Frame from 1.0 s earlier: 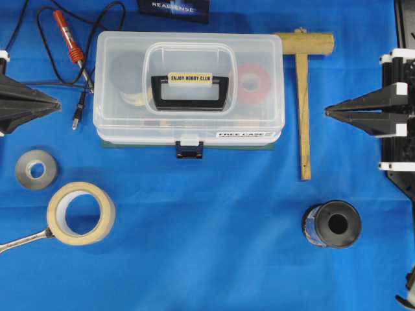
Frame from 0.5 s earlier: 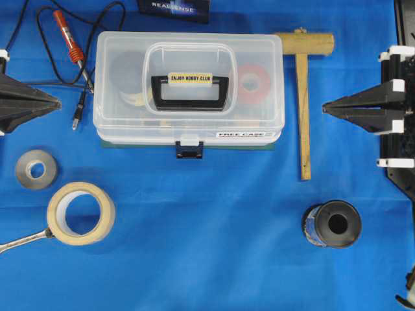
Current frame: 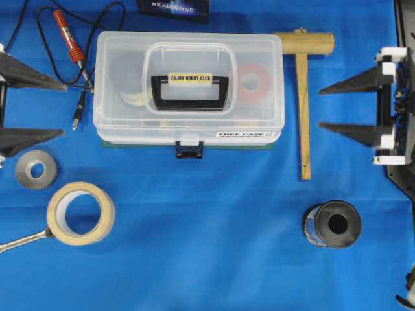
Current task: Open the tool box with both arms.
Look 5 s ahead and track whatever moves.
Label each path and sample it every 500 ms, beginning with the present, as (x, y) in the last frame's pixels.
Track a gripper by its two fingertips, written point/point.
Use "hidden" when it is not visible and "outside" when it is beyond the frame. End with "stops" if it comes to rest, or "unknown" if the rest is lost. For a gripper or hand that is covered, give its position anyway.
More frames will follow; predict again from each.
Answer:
translucent tool box lid: (189, 84) (189, 84) (189, 84) (189, 84) (190, 84) (190, 83) (190, 75) (190, 68) (191, 52) (191, 15) (191, 14)
robot's left gripper: (64, 80)/(59, 137) (69, 73)/(68, 136) (77, 67)/(85, 117) (88, 70)/(96, 118) (105, 67)/(113, 113) (104, 66)/(113, 112) (96, 51)/(107, 101) (94, 46)/(105, 96) (84, 11)/(103, 61) outside/(100, 10) outside
robot's right gripper: (321, 132)/(321, 89) (315, 132)/(319, 79) (306, 111)/(318, 68) (294, 109)/(306, 66) (277, 107)/(289, 65) (276, 106)/(287, 64) (280, 98)/(292, 54) (282, 95)/(295, 50) (284, 66)/(303, 21) (288, 23)/outside outside

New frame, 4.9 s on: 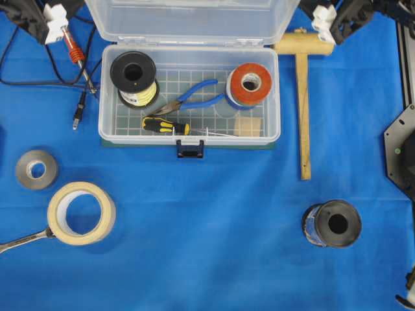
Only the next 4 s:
robot's left gripper: outside outside outside outside outside/(75, 9) (64, 43)/(75, 98) (60, 64)/(65, 120) (53, 104)/(48, 158) (50, 106)/(44, 159)
robot's right gripper: outside outside outside outside (308, 20)/outside (299, 112)/(308, 63) (314, 121)/(321, 71) (338, 129)/(344, 81) (335, 137)/(339, 90)

